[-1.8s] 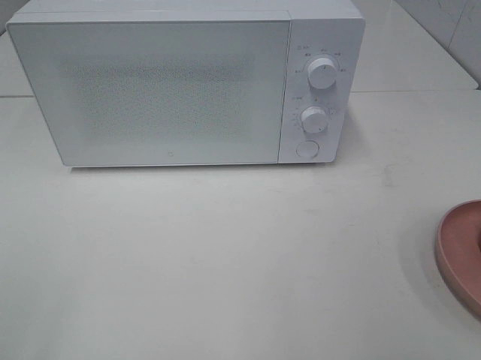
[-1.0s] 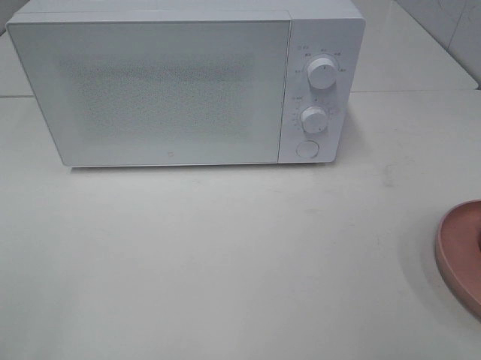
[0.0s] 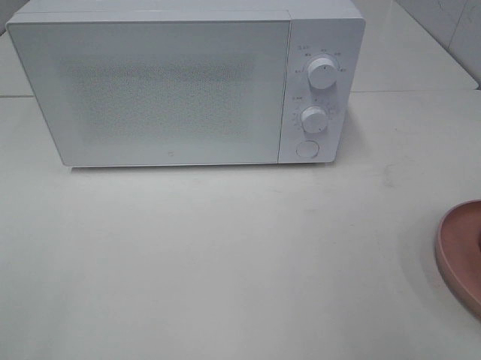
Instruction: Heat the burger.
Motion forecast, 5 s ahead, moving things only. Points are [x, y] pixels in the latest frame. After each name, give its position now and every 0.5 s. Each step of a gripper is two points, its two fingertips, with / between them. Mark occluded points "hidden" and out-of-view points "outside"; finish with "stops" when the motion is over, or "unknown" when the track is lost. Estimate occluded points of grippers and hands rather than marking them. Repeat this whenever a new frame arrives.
black robot gripper: outside outside [443, 90]/[451, 88] [397, 119]/[403, 118] [350, 148]/[355, 147] [328, 159]/[334, 158] [335, 164]/[339, 165] [348, 168]/[350, 173] [342, 172]/[343, 178] [330, 167]/[331, 172] [319, 161]/[319, 166]

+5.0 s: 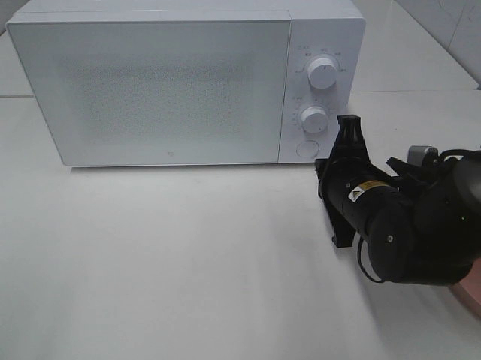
white microwave door: [156, 93] [156, 93] [156, 93] [156, 93] [156, 93] [142, 111] [125, 134] [109, 157] [105, 161] stops
black robot gripper: [319, 161]/[319, 166] [312, 153]/[313, 158] [307, 146]/[307, 151] [306, 146]/[307, 151] [305, 146]/[306, 151] [305, 146]/[305, 151] [304, 146]/[305, 151] [304, 146]/[304, 151] [302, 149]/[303, 154] [297, 157]/[299, 162] [301, 188]/[306, 190]

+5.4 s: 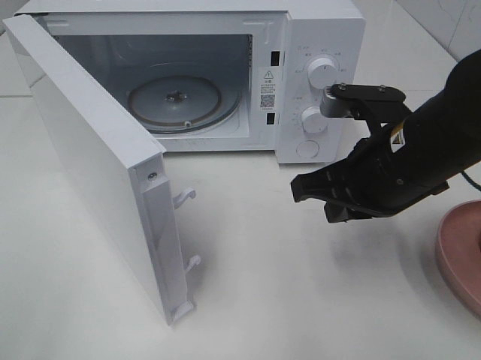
pink plate: [479, 261] [479, 261] [479, 261] [479, 261] [479, 261] [479, 261] [479, 261] [479, 261] [479, 255] [479, 241] [479, 222]
black robot gripper: [331, 218]/[342, 216] [379, 232]/[406, 225] [417, 242]/[459, 230] [421, 259]/[470, 244] [415, 281]/[467, 264] [415, 297]/[467, 280] [434, 295]/[466, 286] [446, 290]/[460, 284] [460, 289]/[467, 282] [464, 280]/[471, 273] [467, 261]/[473, 254]

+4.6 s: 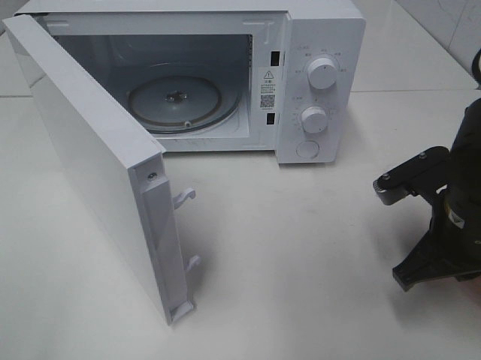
pink plate: [479, 238] [479, 218] [479, 202] [466, 205] [436, 207] [403, 197] [380, 194] [349, 192] [310, 189] [307, 176] [301, 173]
burger: hidden hidden hidden [466, 162] [435, 165] [394, 158] [361, 159] [321, 160] [280, 157] [279, 145] [276, 141]
black robot gripper: [464, 277]/[471, 271] [468, 257]/[474, 250] [469, 242]/[474, 234] [464, 246]/[468, 236] [452, 247]/[455, 235] [432, 233]/[436, 222] [415, 228]/[419, 217] [392, 223]/[395, 212] [362, 221]/[366, 210] [363, 207]/[367, 196] [359, 203]/[362, 191]

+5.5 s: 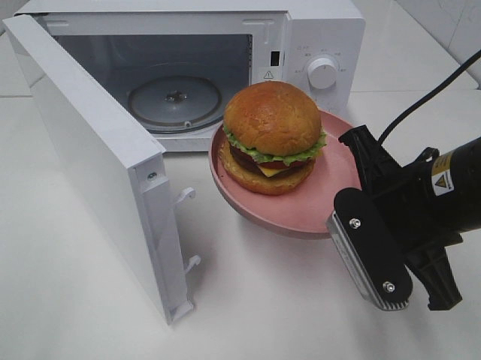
pink plate: [295, 170] [277, 171] [242, 156] [221, 140] [199, 124] [183, 115] [177, 105] [179, 101] [174, 97] stops
burger: [272, 137] [254, 141] [221, 134] [196, 120] [171, 106] [159, 94] [163, 83] [164, 79] [155, 79] stops
black robot gripper: [354, 199]/[358, 187] [331, 193]/[334, 183] [293, 175]/[297, 166] [265, 157]/[269, 148] [237, 139]/[241, 131] [216, 127]/[219, 119] [205, 117]/[208, 110] [202, 113]/[205, 106] [195, 112]/[198, 104] [199, 123]/[198, 103] [216, 144]/[213, 105]

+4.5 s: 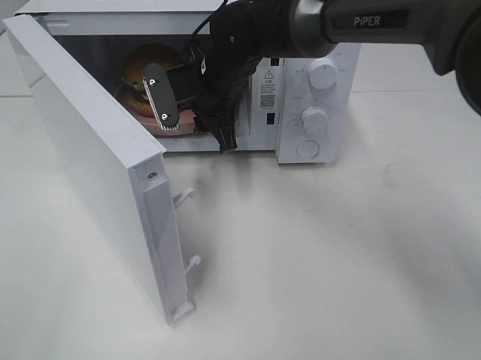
black robot gripper: [199, 123]/[198, 103] [216, 144]/[213, 105] [234, 164]/[232, 116] [254, 174]/[258, 123] [321, 193]/[338, 149] [399, 216]/[432, 181] outside outside outside outside outside

